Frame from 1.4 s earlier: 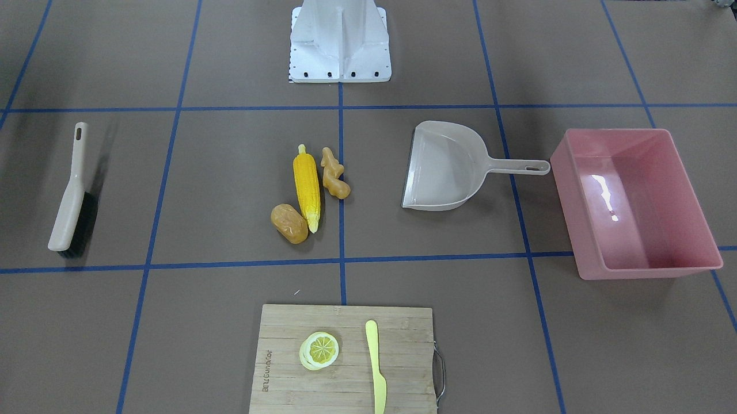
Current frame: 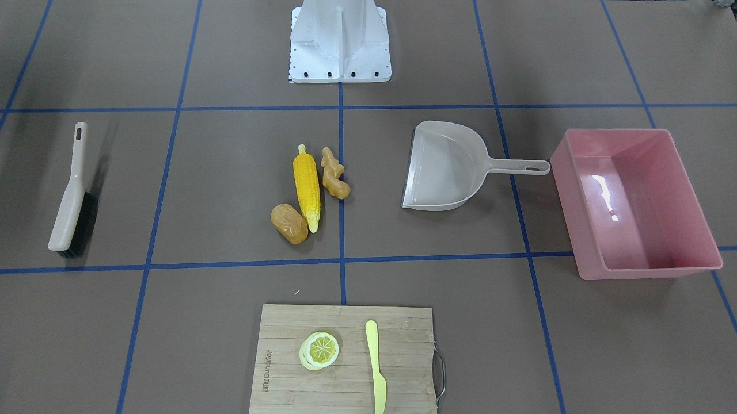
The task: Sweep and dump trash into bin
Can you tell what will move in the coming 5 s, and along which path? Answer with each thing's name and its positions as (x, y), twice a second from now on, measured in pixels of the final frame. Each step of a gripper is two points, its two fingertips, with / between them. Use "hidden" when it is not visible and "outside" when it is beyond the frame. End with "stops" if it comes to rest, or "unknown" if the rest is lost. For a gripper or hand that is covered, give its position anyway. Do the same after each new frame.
white hand brush with black bristles: (73, 205) (73, 205) (73, 205) (73, 205) (73, 205) (73, 205) (70, 205) (66, 208) (72, 212) (74, 216) (93, 209)
robot's left gripper: outside outside outside outside/(730, 133) (716, 164)/(663, 141) (626, 169)/(585, 136) (566, 173)/(544, 137) (532, 183)/(519, 149) (514, 181)/(507, 147) (510, 183)/(504, 150) (509, 189)/(503, 155)
robot's right gripper: outside outside outside (55, 166)/(13, 166) (96, 159)/(56, 156) (102, 154)/(63, 150) (97, 154)/(80, 152) (98, 152)/(86, 152) (102, 154)/(90, 154) (99, 161)/(87, 162) (86, 158)/(74, 160)

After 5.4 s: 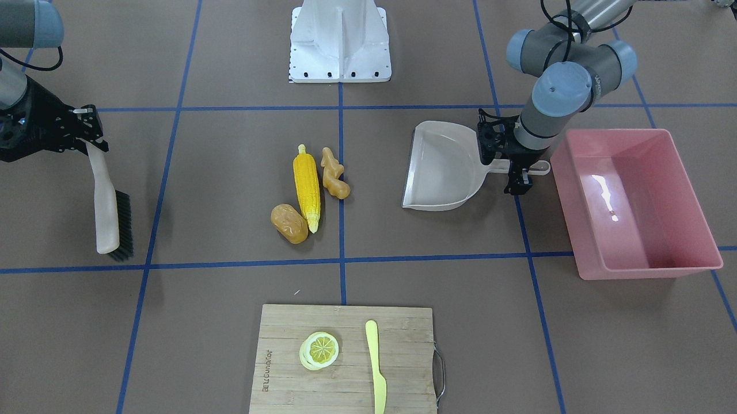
white hand brush with black bristles: (109, 204) (135, 210) (147, 210) (164, 207) (191, 204) (218, 201) (240, 191) (259, 182) (276, 178) (292, 173) (311, 169)
light grey dustpan: (451, 166) (452, 167) (447, 169) (434, 172) (416, 176) (399, 181) (391, 181) stops
yellow corn cob: (306, 189) (306, 189) (306, 189) (306, 189) (306, 189) (306, 189) (307, 189) (309, 188) (318, 184) (327, 180) (339, 180)
tan ginger root: (334, 175) (334, 175) (334, 175) (334, 175) (334, 175) (334, 175) (334, 175) (335, 174) (340, 170) (344, 166) (353, 164)
brown potato: (289, 223) (289, 223) (289, 223) (289, 223) (289, 223) (289, 223) (291, 224) (296, 224) (309, 224) (322, 224) (332, 228)
robot's left gripper: (507, 192)/(502, 163) (503, 181)/(501, 169) (508, 171)/(506, 159) (487, 176)/(484, 163) (470, 180)/(467, 167) (454, 180)/(451, 168) (446, 176)/(443, 165) (442, 178)/(439, 166) stops
robot's right gripper: (111, 150)/(99, 155) (152, 148)/(141, 152) (166, 144)/(155, 147) (167, 134)/(157, 138) (170, 142)/(162, 147) (220, 143)/(213, 146) (248, 130)/(240, 134) (261, 128)/(253, 132) (271, 128)/(263, 132) (287, 123)/(279, 128) (317, 117)/(308, 122)

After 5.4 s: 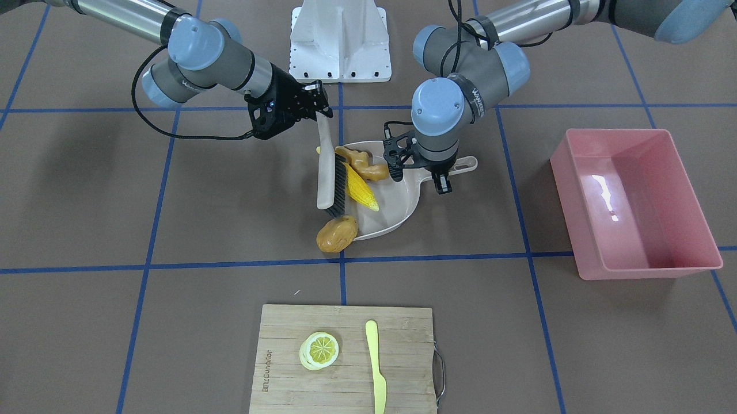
white hand brush with black bristles: (329, 166) (330, 160) (308, 181) (283, 204) (264, 222) (266, 223) (280, 222) (294, 220) (307, 219) (316, 217) (326, 215)
light grey dustpan: (386, 186) (386, 186) (388, 186) (390, 186) (392, 187) (395, 188) (398, 188) stops
yellow corn cob: (352, 183) (365, 178) (368, 177) (369, 176) (371, 176) (374, 177) stops
tan ginger root: (365, 164) (371, 162) (374, 162) (376, 162) (378, 162) (380, 162) (382, 164) stops
brown potato: (337, 235) (335, 237) (337, 237) (340, 237) (343, 237) (346, 239) (346, 239) (346, 239) (349, 238) (357, 235) (364, 232)
robot's left gripper: (439, 184)/(436, 172) (437, 186)/(435, 174) (438, 186)/(436, 174) (442, 185)/(439, 174) (447, 182)/(444, 171) (455, 182)/(451, 171) stops
robot's right gripper: (336, 113)/(327, 118) (338, 104)/(329, 108) (300, 122)/(290, 126) (278, 150)/(269, 153) (272, 160)/(262, 164) (279, 166)/(269, 169) (284, 159)/(275, 164) (292, 159)/(282, 165) (297, 167)/(288, 172) (306, 168)/(297, 173) (317, 162)/(307, 167)

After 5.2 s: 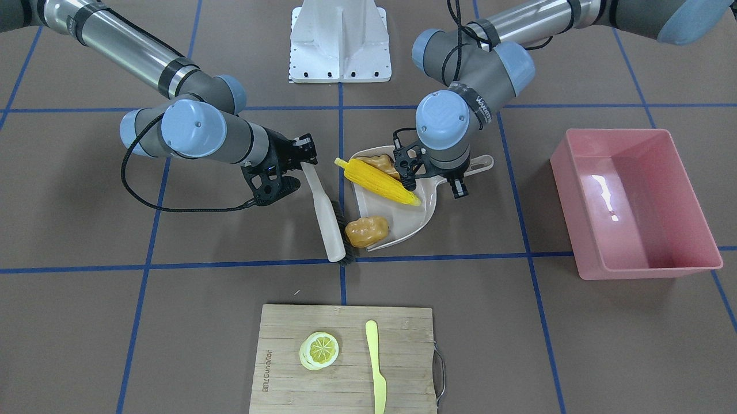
white hand brush with black bristles: (329, 214) (331, 211) (334, 208) (306, 217) (202, 255) (111, 285) (117, 240) (121, 205) stops
light grey dustpan: (401, 191) (399, 194) (396, 198) (395, 201) (394, 203) (398, 206) (450, 220) (507, 230) (587, 226) (657, 208) (705, 157)
yellow corn cob: (378, 182) (376, 184) (374, 187) (373, 189) (371, 189) (375, 191) (423, 202) (477, 210) (554, 208) (627, 192) (687, 148)
tan ginger root: (385, 167) (383, 170) (381, 173) (380, 175) (381, 176) (386, 178) (429, 184) (477, 189) (544, 187) (609, 173) (669, 133)
brown potato: (366, 231) (373, 232) (379, 232) (383, 233) (381, 234) (388, 237) (457, 246) (529, 251) (616, 243) (676, 237) hidden
robot's left gripper: (455, 184)/(452, 173) (455, 185)/(451, 173) (452, 189)/(448, 177) (448, 196)/(445, 184) (446, 199)/(442, 187) (449, 205)/(445, 192) (485, 209)/(480, 195) (567, 215)/(556, 201) (652, 200)/(637, 188) (721, 166)/(704, 155) outside
robot's right gripper: (320, 160)/(310, 165) (333, 154)/(324, 159) (342, 149)/(332, 154) (316, 153)/(305, 157) (223, 197)/(212, 199) (144, 215)/(133, 215) (129, 175)/(118, 175) (144, 148)/(132, 149) (140, 156)/(123, 158) (144, 163)/(100, 163) (61, 191)/(9, 193)

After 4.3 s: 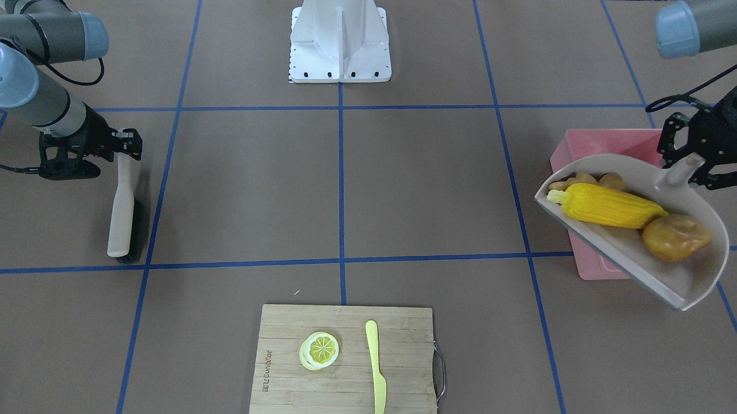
light grey dustpan: (643, 223) (690, 173) (723, 139) (725, 135) (717, 140) (706, 143) (692, 145) (684, 147) (677, 148) (667, 144) (662, 135)
yellow corn cob: (608, 206) (668, 161) (708, 131) (711, 128) (703, 131) (690, 134) (673, 140) (664, 156) (656, 171) (642, 187) (628, 200)
tan ginger root: (591, 185) (650, 146) (690, 118) (694, 114) (687, 116) (676, 118) (660, 119) (650, 122) (640, 124) (614, 155) (585, 193)
brown potato: (676, 237) hidden hidden hidden hidden (730, 157) (712, 163) (689, 181) (666, 198) (635, 224) (606, 247)
robot's left gripper: (702, 177)/(685, 165) outside/(730, 132) outside outside outside outside outside/(735, 106) outside outside/(733, 102) (729, 109)/(720, 97) (731, 103)/(722, 91)
robot's right gripper: (146, 160)/(109, 161) (98, 178)/(49, 179) outside outside outside outside outside outside outside outside outside

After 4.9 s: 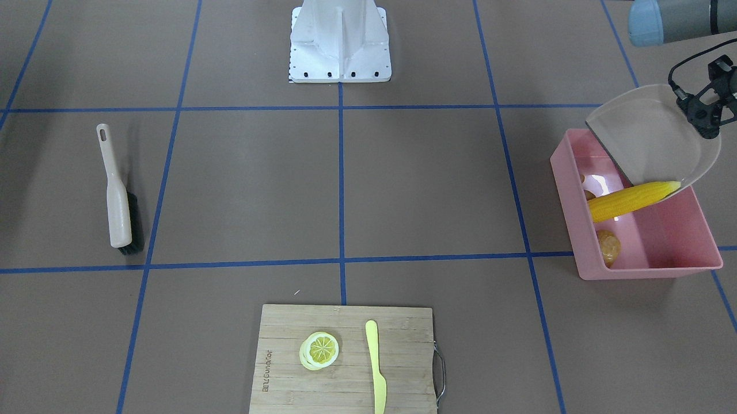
light grey dustpan: (658, 138) (677, 123) (697, 109) (716, 94) (727, 87) (736, 85) (736, 124) (718, 148) (680, 158) (632, 162) (565, 152)
robot's left gripper: (730, 104)/(720, 92) outside/(730, 87) outside outside outside outside outside outside outside/(725, 88) (665, 104)/(648, 95) (588, 101)/(574, 91)

